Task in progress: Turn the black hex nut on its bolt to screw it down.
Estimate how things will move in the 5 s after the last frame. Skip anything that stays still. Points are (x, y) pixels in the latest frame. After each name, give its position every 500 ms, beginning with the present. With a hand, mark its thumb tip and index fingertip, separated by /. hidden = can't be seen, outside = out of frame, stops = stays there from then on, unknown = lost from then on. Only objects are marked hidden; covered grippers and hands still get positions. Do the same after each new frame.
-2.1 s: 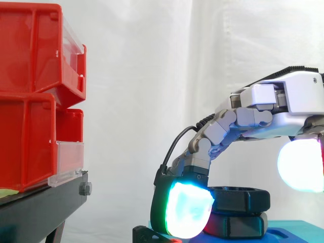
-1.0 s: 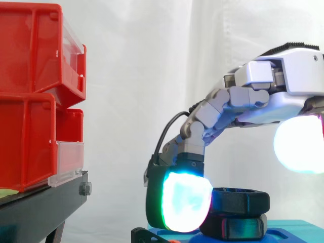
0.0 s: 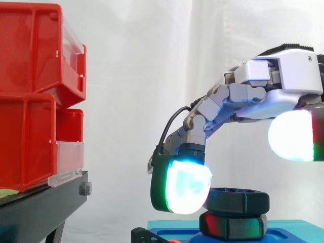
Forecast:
robot hand with glowing fingertips: (275, 144)/(188, 210) (272, 141)/(191, 201) (273, 126)/(195, 182) (270, 99)/(188, 161) (264, 96)/(170, 172) (264, 123)/(167, 197) (270, 140)/(177, 209) (273, 144)/(185, 207) (275, 150)/(189, 204) (278, 156)/(192, 203) (276, 126)/(195, 177)

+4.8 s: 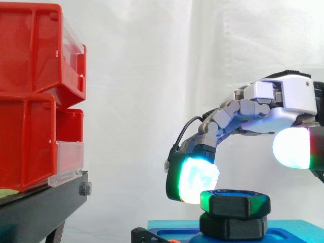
robot hand with glowing fingertips: (278, 154)/(197, 201) (271, 85)/(190, 139) (269, 94)/(176, 163) (280, 122)/(176, 203) (282, 140)/(177, 215) (281, 159)/(182, 223) (282, 196)/(184, 224) (281, 216)/(183, 221) (279, 219)/(182, 219) (277, 221)/(181, 217) (279, 222)/(181, 215)

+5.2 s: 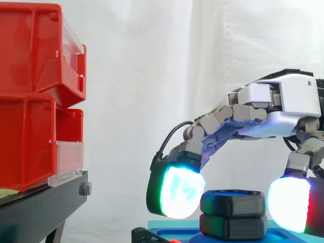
robot hand with glowing fingertips: (280, 222)/(180, 215) (277, 221)/(180, 215) (276, 223)/(180, 214) (274, 225)/(180, 214) (274, 218)/(178, 211) (274, 203)/(175, 208) (273, 189)/(173, 204) (276, 178)/(172, 207) (288, 199)/(182, 231) (290, 207)/(186, 239) (272, 233)/(185, 235)

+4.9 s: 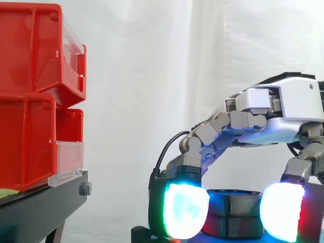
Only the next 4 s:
robot hand with glowing fingertips: (272, 232)/(186, 235) (270, 235)/(182, 231) (275, 228)/(180, 229) outside outside outside (323, 76)/(322, 115) (323, 79)/(323, 101) (323, 76)/(323, 80)

